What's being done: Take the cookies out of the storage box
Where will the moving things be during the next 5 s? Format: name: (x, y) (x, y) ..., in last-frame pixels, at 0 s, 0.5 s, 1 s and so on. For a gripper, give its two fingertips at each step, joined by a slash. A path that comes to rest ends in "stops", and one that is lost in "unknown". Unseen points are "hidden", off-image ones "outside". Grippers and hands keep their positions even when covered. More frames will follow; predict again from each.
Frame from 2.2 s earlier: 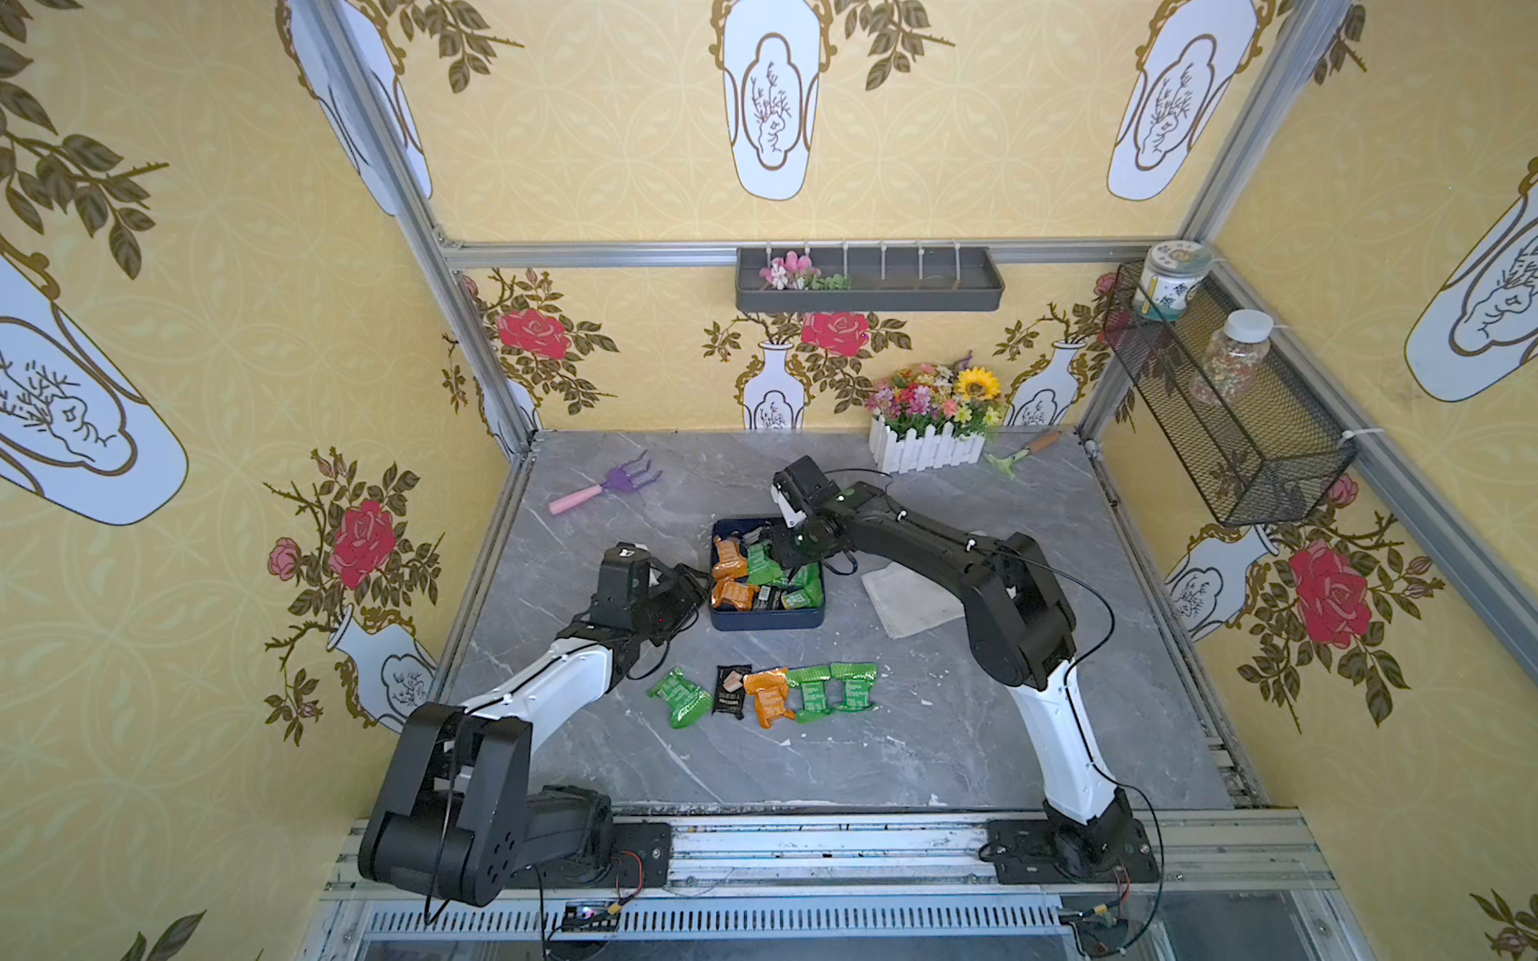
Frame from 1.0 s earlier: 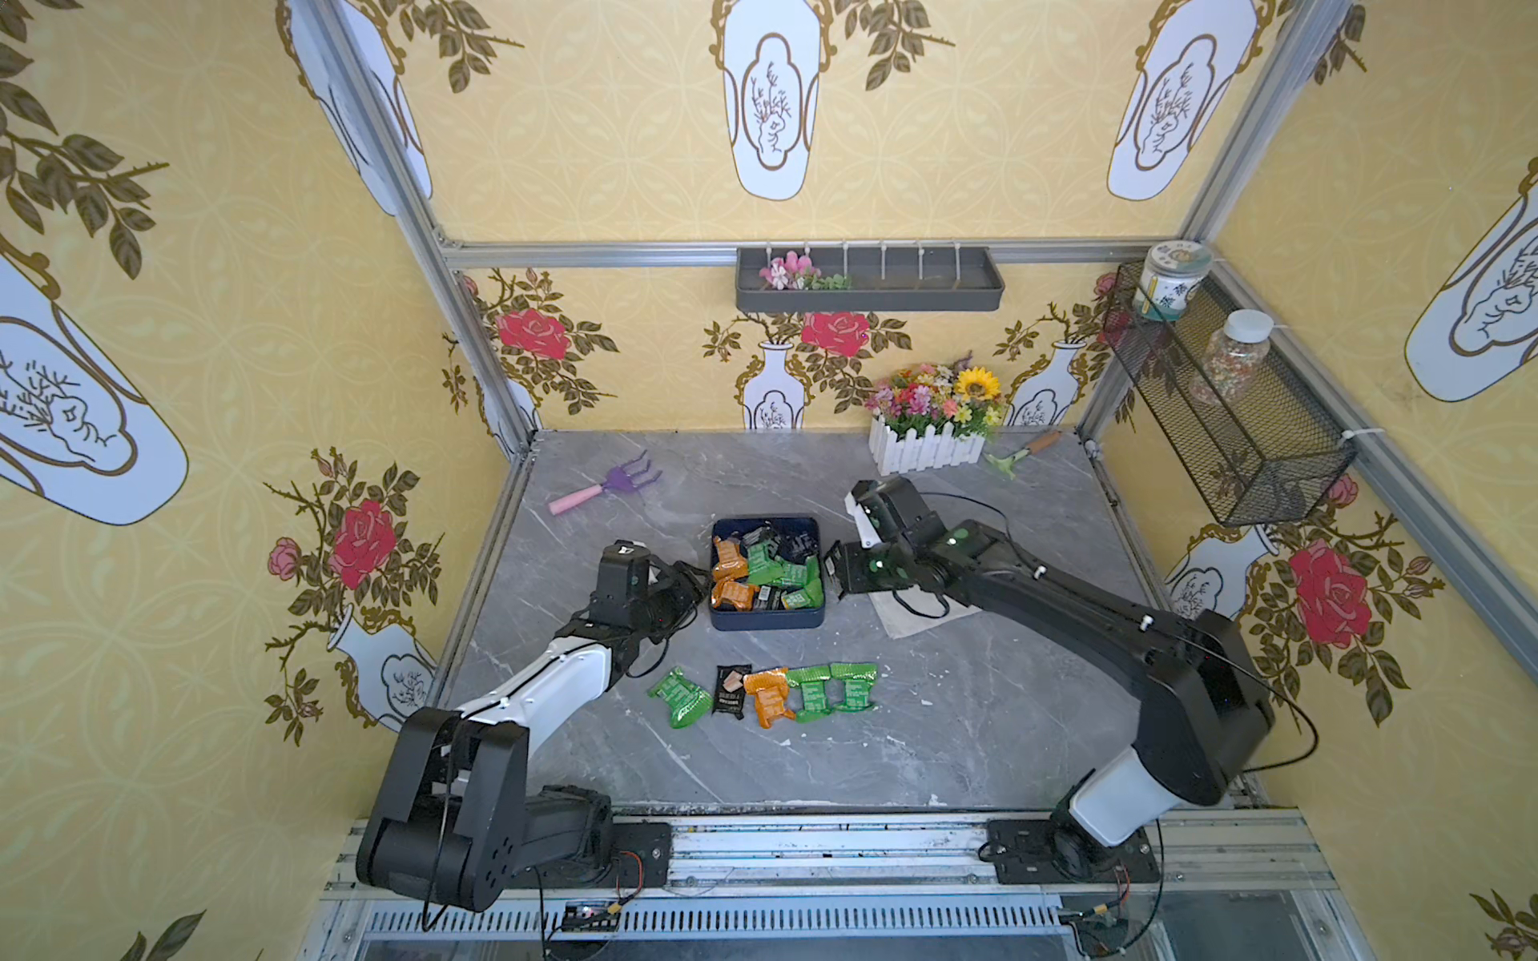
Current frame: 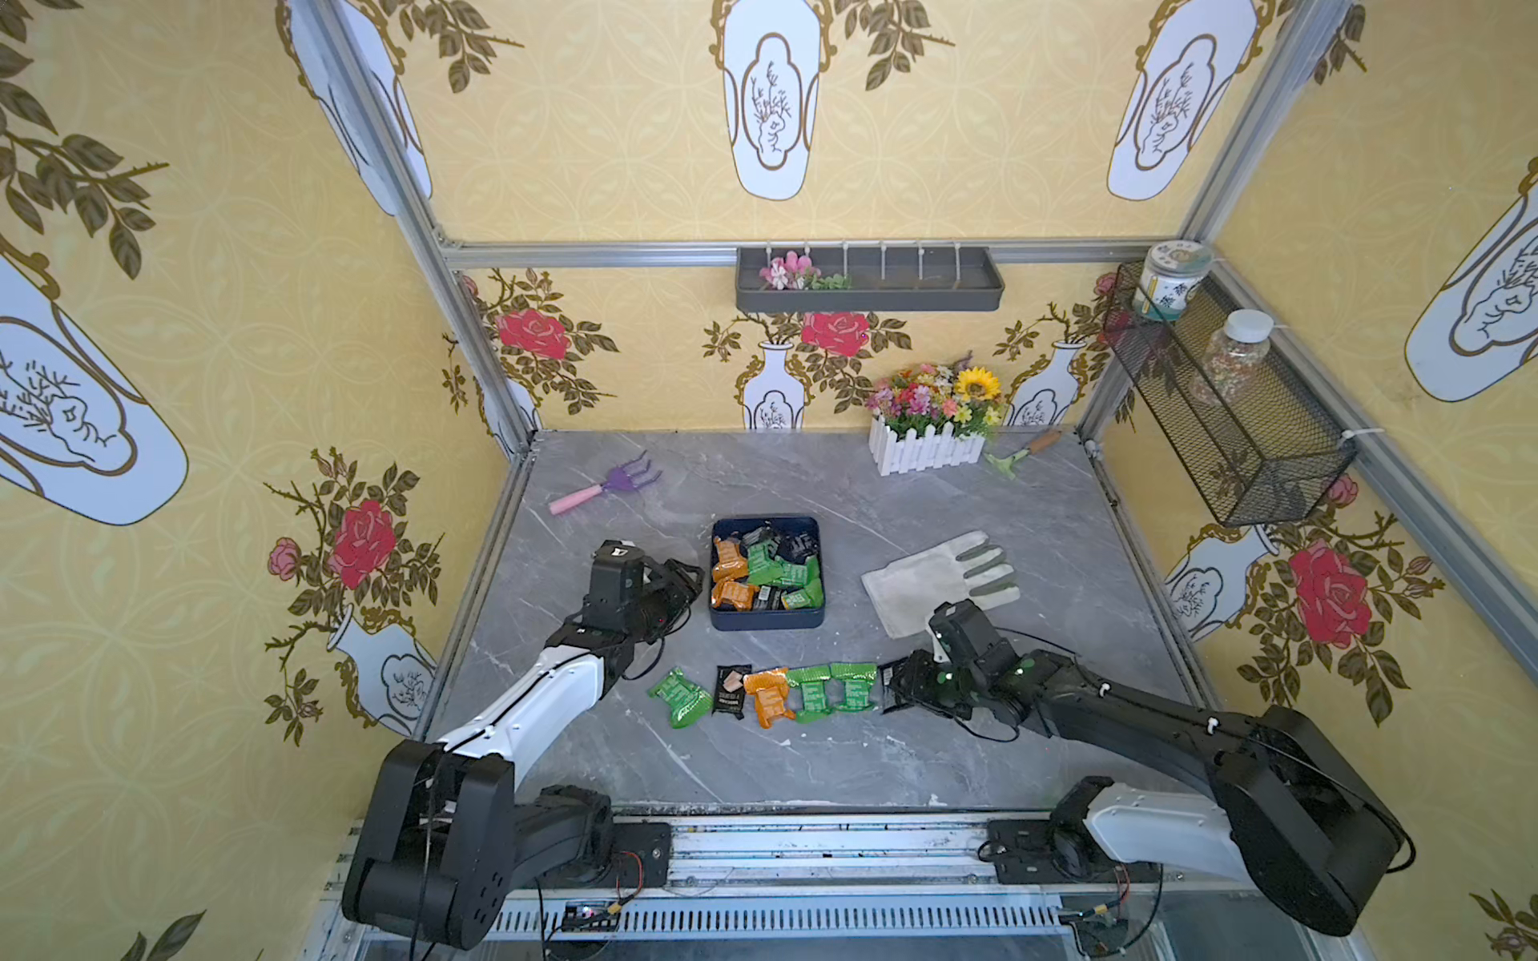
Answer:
green cookie packet: (767, 567) (767, 567) (767, 567) (767, 567) (767, 567) (765, 569) (767, 573) (817, 591) (848, 625) (850, 636) (848, 639)
left gripper: (702, 569)/(695, 593) (702, 572)/(695, 596) (707, 577)/(699, 601) (708, 582)/(701, 606) (709, 587)/(702, 611) (709, 589)/(702, 613) (709, 584)/(702, 608) (703, 578)/(696, 600) (704, 573)/(696, 594) (722, 564)/(715, 585) (755, 557)/(742, 578)
right gripper: (896, 675)/(901, 690) (894, 627)/(899, 653) (779, 565)/(783, 593) (767, 554)/(775, 580) (759, 553)/(767, 573) (757, 557)/(763, 569) (763, 561)/(768, 569) (817, 576)/(819, 583) (845, 608)/(847, 615) (850, 603)/(853, 619) (855, 593)/(858, 617)

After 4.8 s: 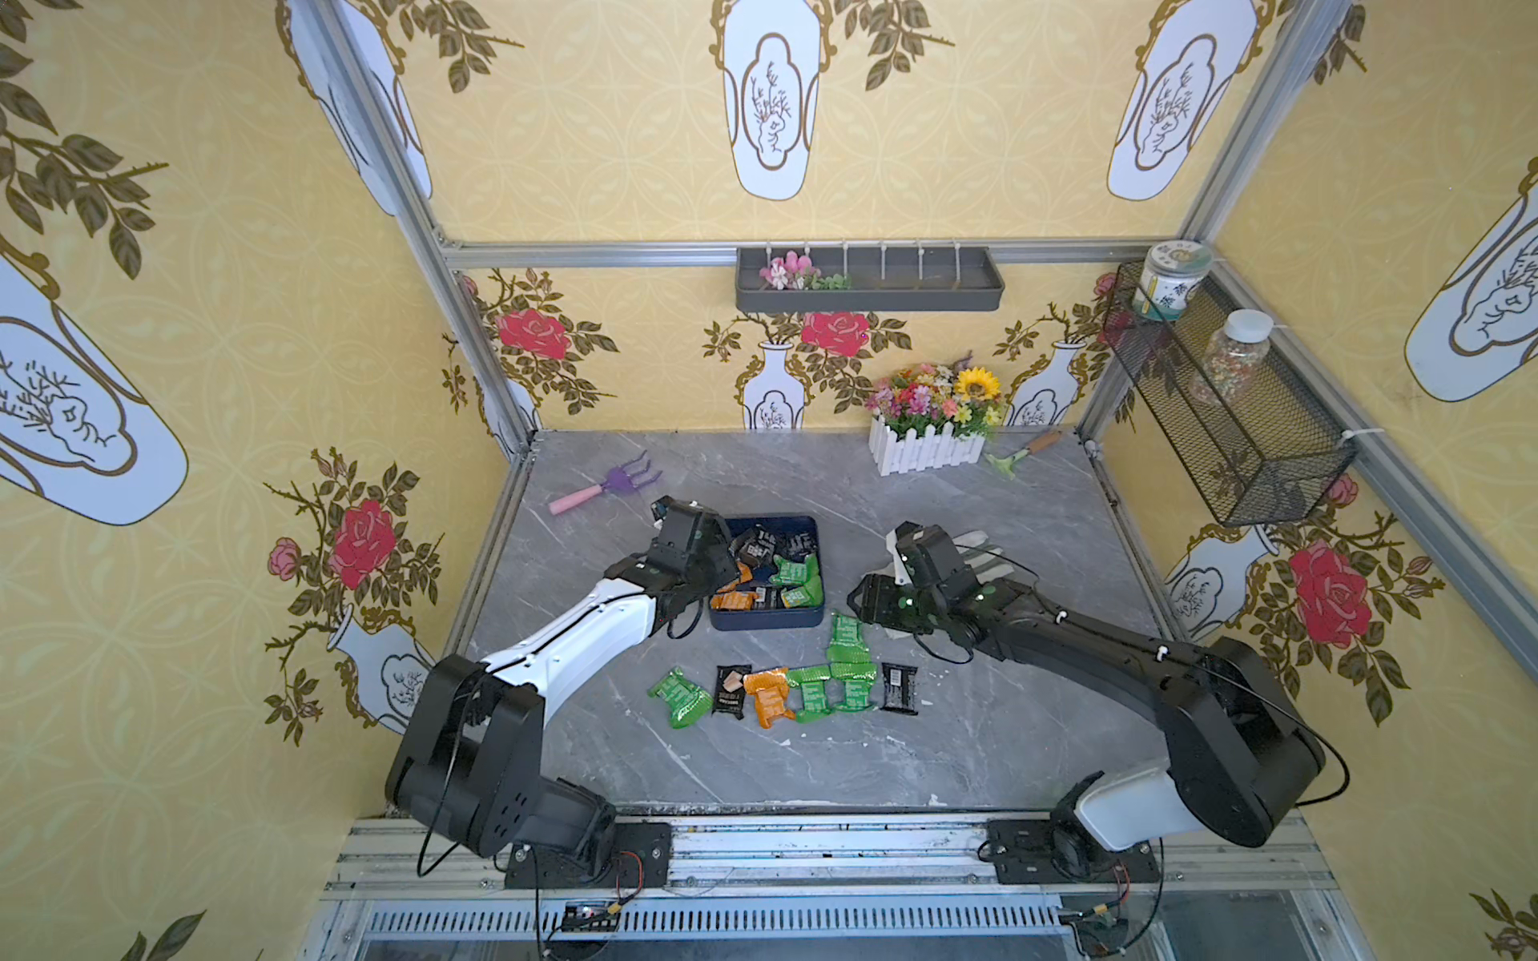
black cookie packet: (757, 555) hidden hidden hidden hidden hidden (727, 600) (703, 645) stops
left gripper: (735, 557)/(728, 579) (783, 557)/(762, 577) (779, 565)/(755, 579) (774, 567)/(755, 579) (764, 569)/(756, 574) (750, 575)/(743, 580) (732, 594)/(725, 599) (711, 638)/(703, 643) (709, 637)/(696, 645) (702, 606)/(690, 625) (686, 585)/(679, 609)
right gripper: (851, 593)/(856, 617) (860, 593)/(863, 617) (860, 603)/(865, 627) (858, 601)/(863, 625) (857, 598)/(862, 622) (852, 596)/(857, 620) (847, 593)/(852, 617) (843, 593)/(848, 617) (838, 589)/(843, 614) (798, 567)/(804, 595) (746, 550)/(753, 574)

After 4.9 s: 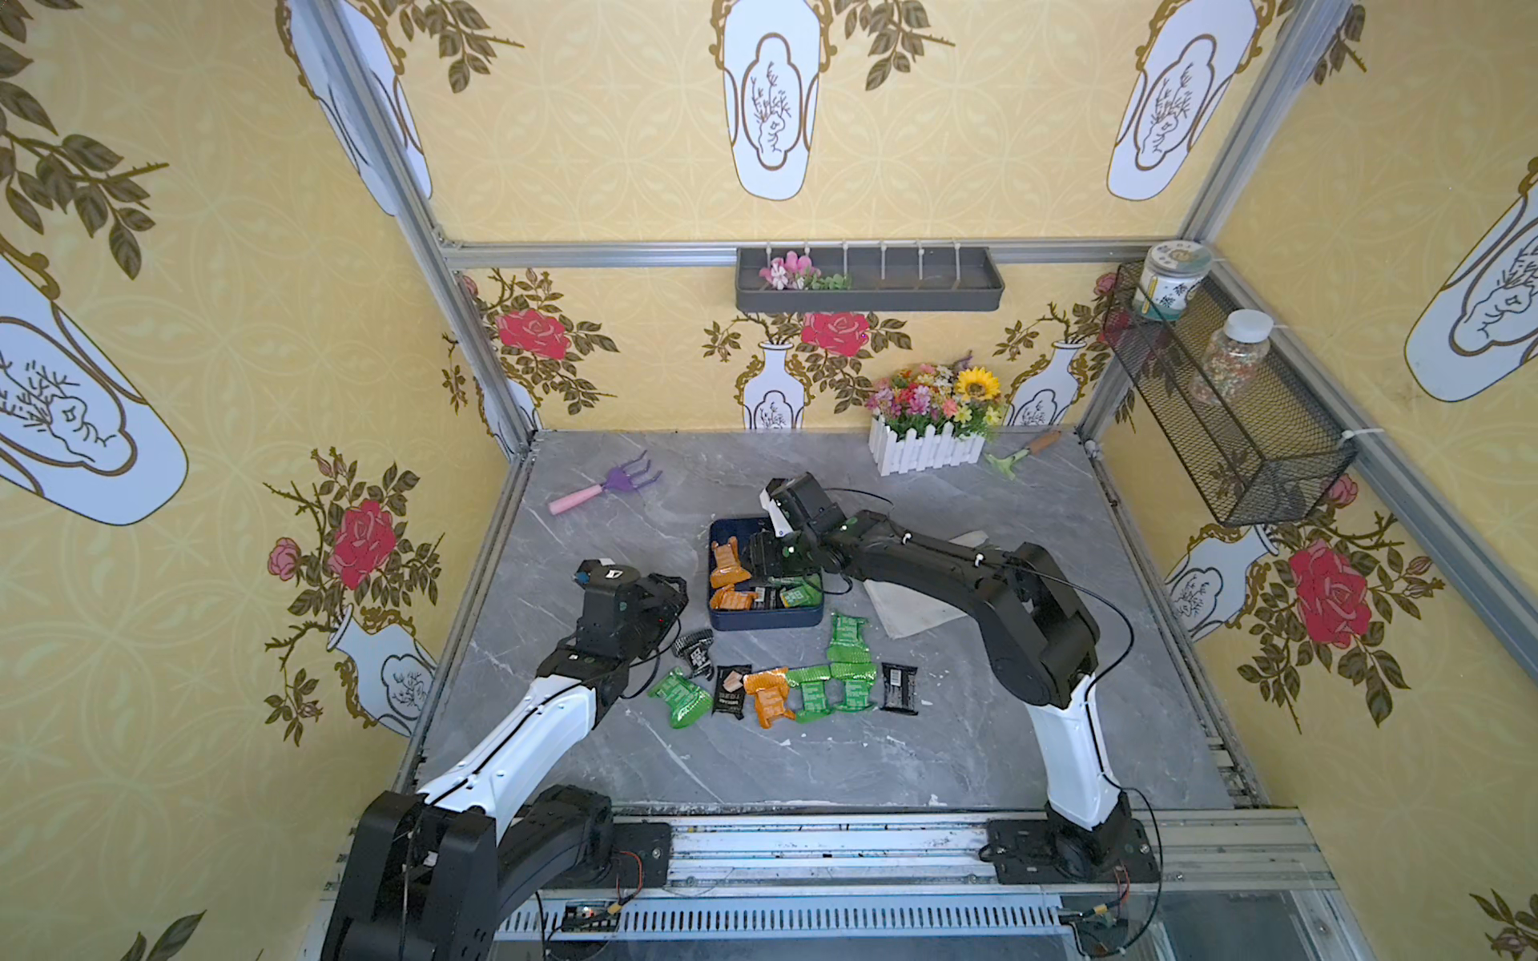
orange cookie packet: (731, 562) (730, 563) (729, 564) (727, 569) (724, 575) (723, 577) (724, 576) (727, 573) (735, 570) (742, 566) (799, 585)
right gripper: (747, 550)/(755, 574) (739, 548)/(748, 571) (731, 546)/(741, 568) (727, 550)/(736, 569) (724, 558)/(734, 573) (733, 554)/(742, 571) (732, 550)/(738, 567) (727, 556)/(732, 563) (735, 550)/(739, 557) (742, 543)/(747, 550) (801, 562)/(805, 569)

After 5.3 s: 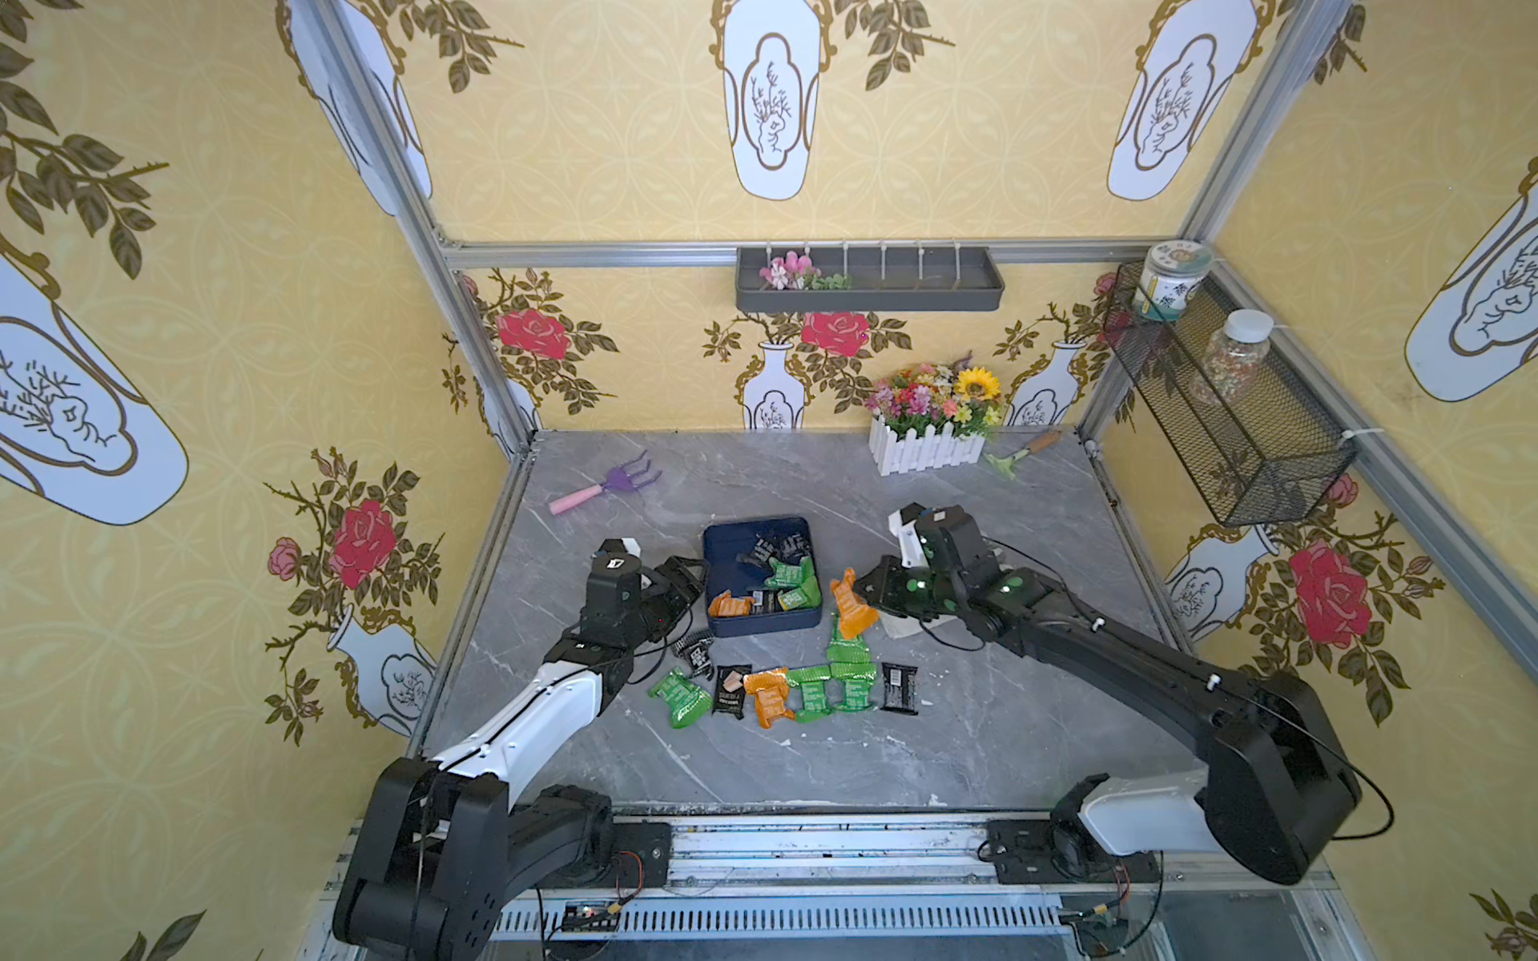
orange cookie packet: (853, 605) (940, 673) (940, 690) stops
black cookie packet: (759, 555) (759, 555) (759, 555) (759, 555) (759, 555) (759, 555) (760, 553) (760, 547) (736, 566) (720, 578) (714, 586)
left gripper: (702, 562)/(697, 591) (702, 565)/(697, 591) (723, 565)/(714, 593) (749, 559)/(736, 585) (769, 555)/(755, 578) (767, 557)/(758, 571) (764, 551)/(759, 558) (758, 547)/(755, 555) (729, 569)/(731, 576) (711, 586)/(717, 593) (703, 598)/(711, 603)
right gripper: (858, 584)/(860, 591) (944, 651)/(947, 658) (949, 658)/(966, 680) (919, 628)/(933, 651) (894, 603)/(906, 627) (894, 603)/(906, 627) (893, 599)/(905, 623) (877, 590)/(891, 614) (830, 583)/(839, 609) (791, 576)/(797, 605) (754, 568)/(760, 599)

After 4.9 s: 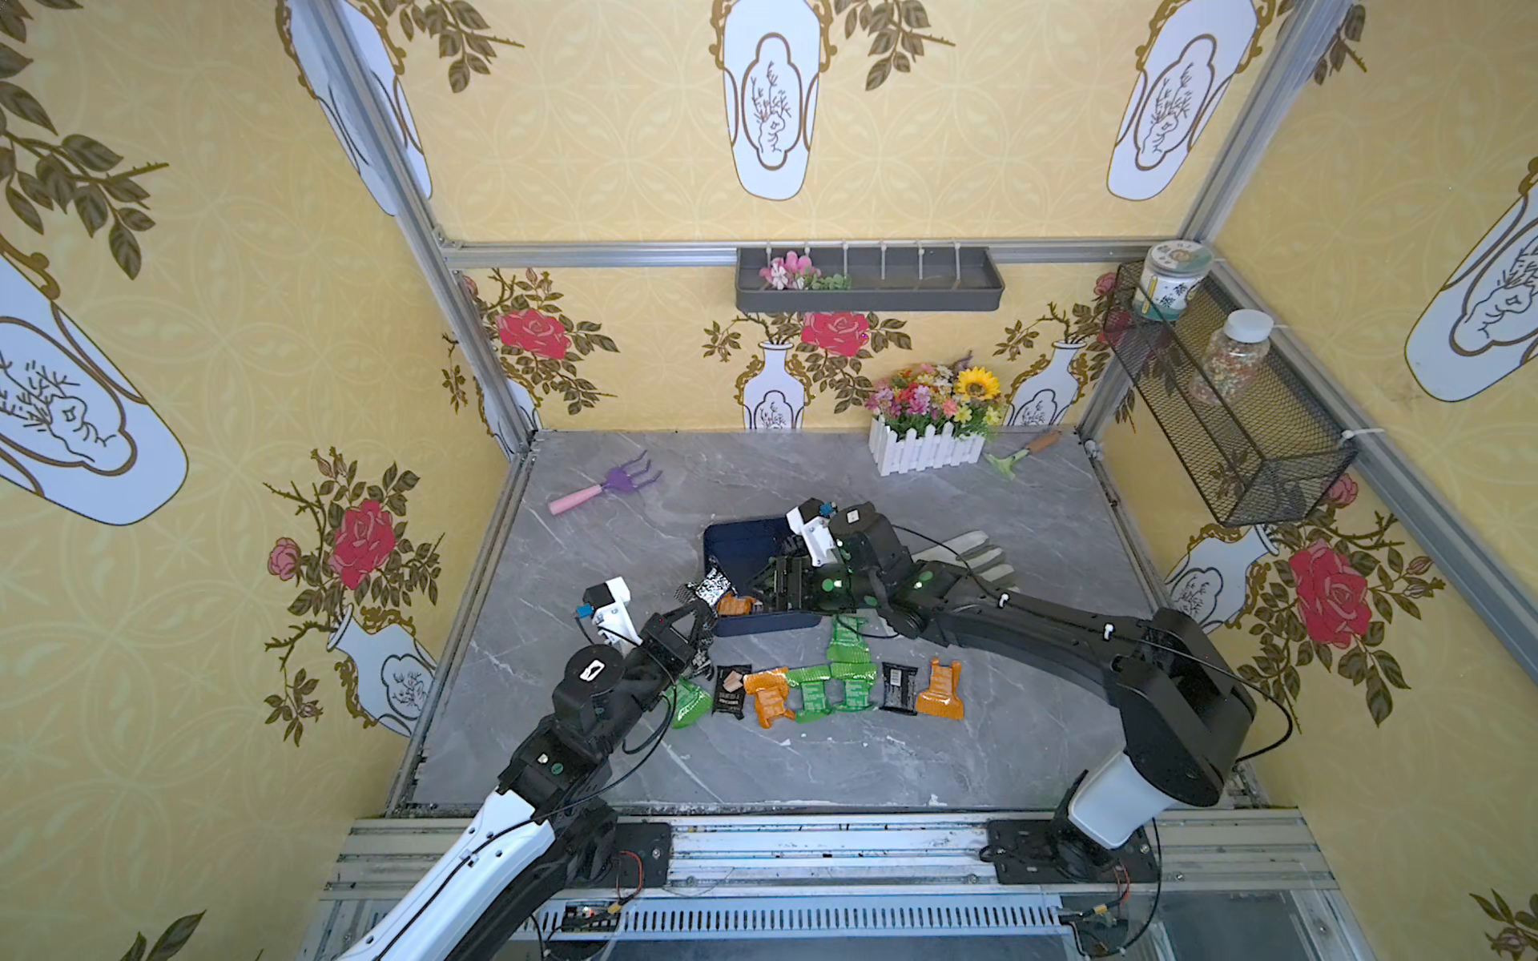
black cookie packet: (711, 586) (719, 590) (722, 592) (727, 588) (726, 591) (723, 591) (723, 591) (728, 591) (735, 630) (708, 693) (667, 734)
left gripper: (702, 598)/(709, 603) (707, 601)/(715, 606) (713, 602)/(720, 606) (718, 597)/(725, 602) (716, 601)/(723, 605) (716, 601)/(723, 605) (716, 601)/(723, 605) (713, 591)/(725, 607) (652, 579)/(664, 602) (588, 587)/(601, 607) (566, 604)/(582, 621)
right gripper: (762, 569)/(767, 601) (741, 554)/(753, 582) (741, 549)/(758, 574) (735, 565)/(751, 592) (733, 567)/(750, 593) (726, 572)/(740, 598) (727, 579)/(735, 593) (732, 580)/(736, 590) (738, 614)/(742, 622) (708, 676)/(715, 681) (664, 717)/(673, 722)

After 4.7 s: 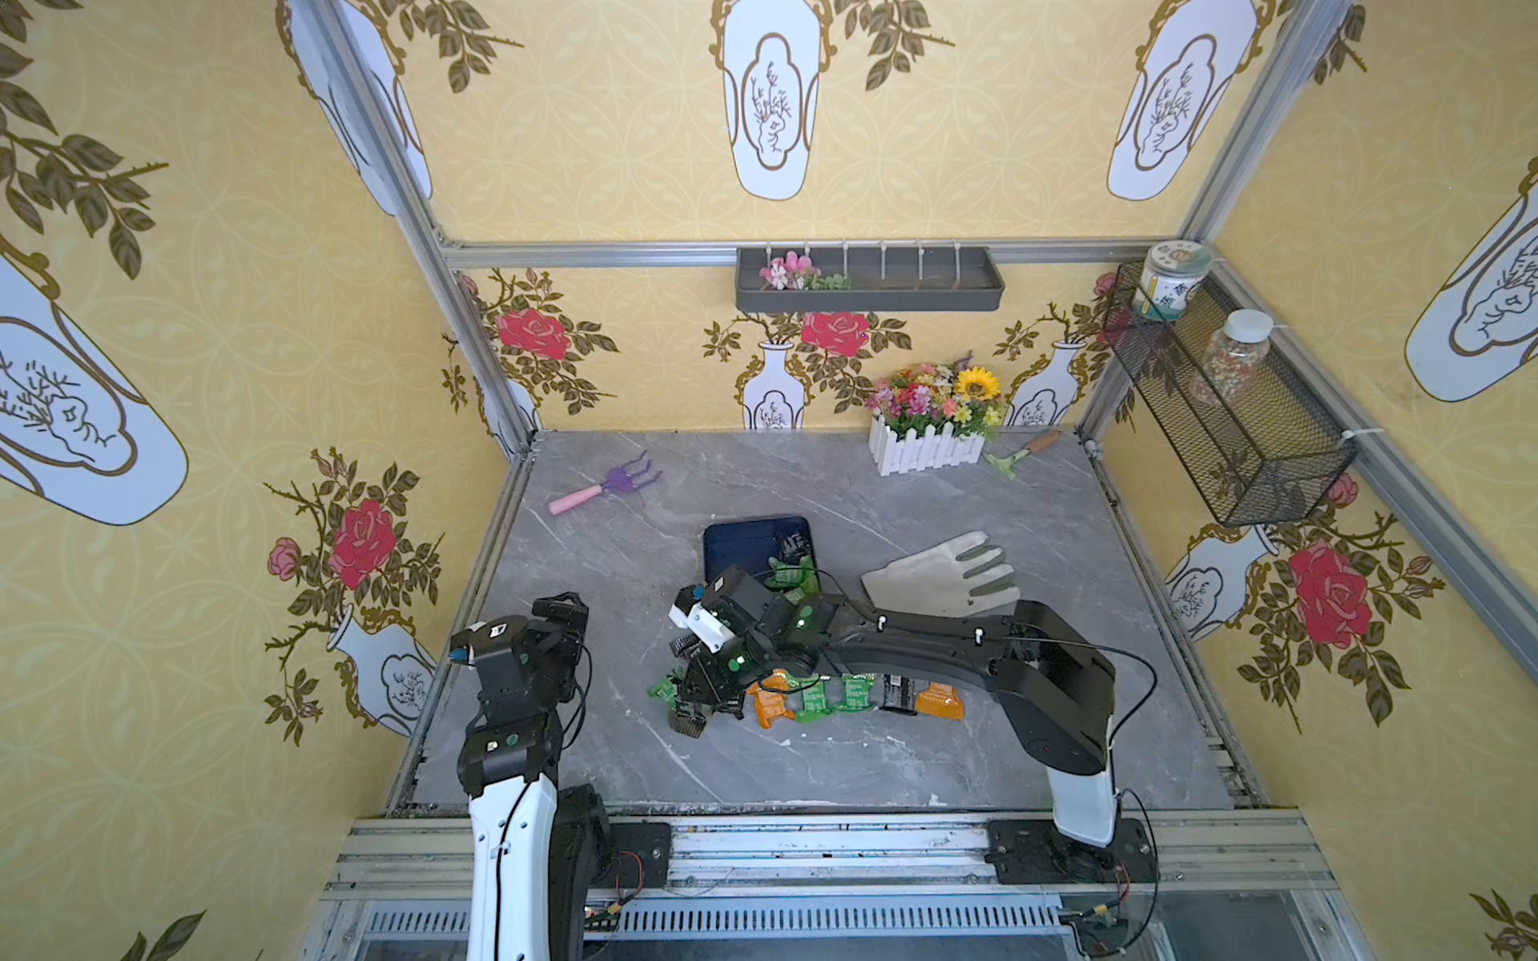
black cookie packet: (687, 718) (654, 745) (656, 718) stops
left gripper: (572, 593)/(586, 613) (562, 610)/(579, 627) (572, 610)/(586, 629) (598, 591)/(608, 615) (647, 572)/(648, 599) (696, 561)/(694, 589) (699, 568)/(695, 595) (701, 580)/(695, 605) stops
right gripper: (687, 702)/(695, 706) (649, 728)/(658, 733) (646, 704)/(666, 718) (698, 658)/(717, 680) (770, 592)/(782, 619) (803, 564)/(808, 593) (783, 549)/(788, 578) (751, 554)/(760, 579) (734, 568)/(747, 588) (726, 578)/(740, 593) (726, 579)/(740, 593)

